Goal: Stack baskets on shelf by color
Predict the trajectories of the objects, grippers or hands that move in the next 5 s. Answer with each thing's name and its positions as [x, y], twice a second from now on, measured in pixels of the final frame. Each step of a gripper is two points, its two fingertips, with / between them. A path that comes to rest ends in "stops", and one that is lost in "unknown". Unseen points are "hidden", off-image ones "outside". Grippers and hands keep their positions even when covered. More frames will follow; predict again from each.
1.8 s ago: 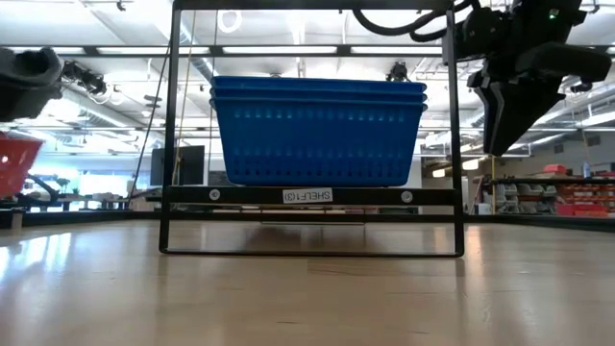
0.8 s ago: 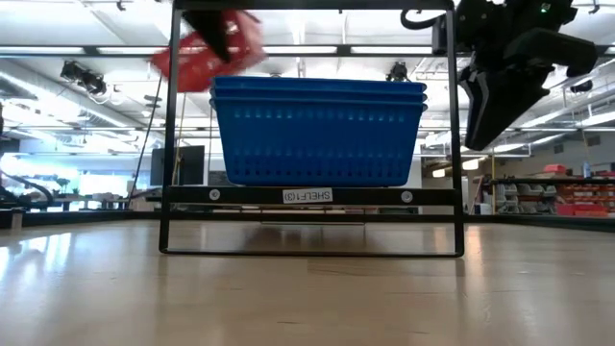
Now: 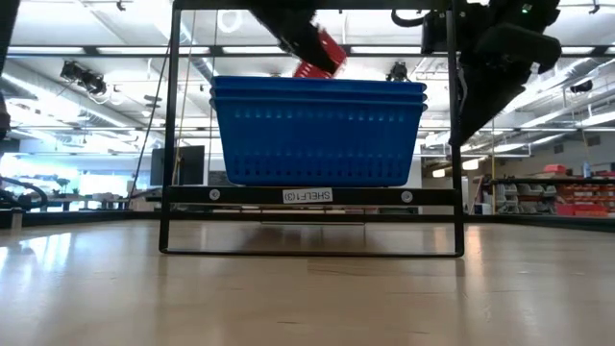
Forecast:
robot's left gripper: [330, 67]/[330, 67] [333, 111]/[333, 111] [327, 120]/[327, 120] [332, 143]/[332, 143] [334, 139]/[335, 141] [338, 122]/[341, 125] [334, 88]/[335, 90] [288, 20]/[289, 17] [249, 49]/[249, 47] [259, 42]/[259, 40] [237, 67]/[237, 66]
robot's right gripper: [456, 145]/[453, 145] [419, 125]/[419, 128] [404, 112]/[406, 117] [402, 109]/[403, 115] [401, 109]/[403, 115] [401, 108]/[402, 114] [398, 106]/[400, 112] [419, 102]/[421, 114] [431, 143]/[435, 147] [429, 149]/[434, 154] [404, 154]/[411, 156]

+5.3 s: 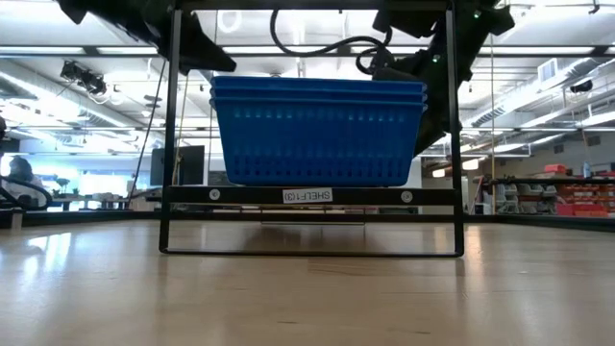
robot's left gripper: [236, 68]/[235, 66] [196, 109]/[195, 107] [166, 104]/[163, 102] [179, 126]/[177, 125] [202, 128]/[201, 127] [222, 149]/[222, 149] [229, 143]/[228, 142] stops
robot's right gripper: [389, 163]/[395, 166] [383, 160]/[390, 162] [430, 176]/[435, 177] [427, 154]/[431, 161] [422, 144]/[425, 153] [423, 144]/[427, 152] [420, 142]/[423, 151] [404, 130]/[407, 140] [401, 127]/[404, 137] [401, 125]/[403, 136] [409, 124]/[409, 134]

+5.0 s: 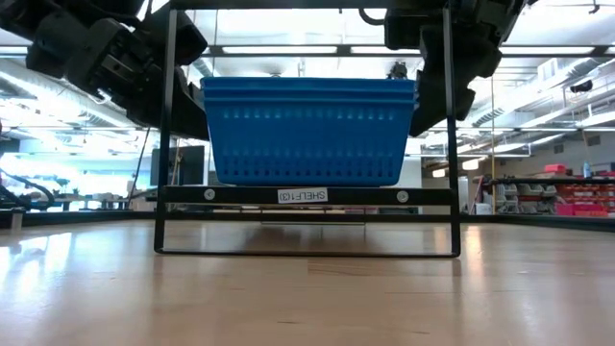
robot's left gripper: [229, 141]/[229, 141] [226, 84]/[226, 84] [227, 28]/[227, 28] [184, 40]/[184, 40] [170, 60]/[170, 60] [171, 94]/[171, 94] [166, 93]/[165, 92] [167, 106]/[167, 106] stops
robot's right gripper: [409, 124]/[409, 134] [402, 81]/[401, 91] [384, 48]/[384, 53] [417, 50]/[417, 51] [449, 81]/[448, 81] [456, 87]/[455, 88] [456, 87]/[454, 89] [456, 87]/[454, 89] [463, 54]/[461, 56] [487, 65]/[484, 67] [483, 76]/[480, 79]

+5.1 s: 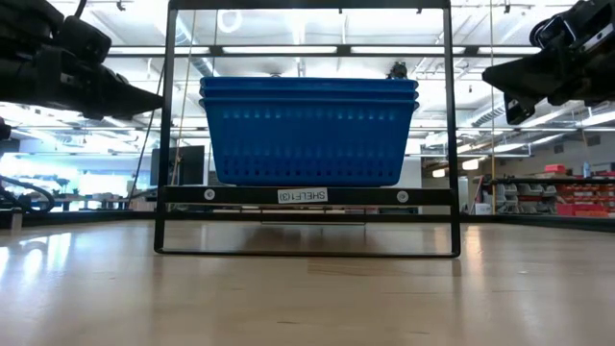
robot's right gripper: [483, 76]/[480, 79] [467, 89]/[467, 91] stops

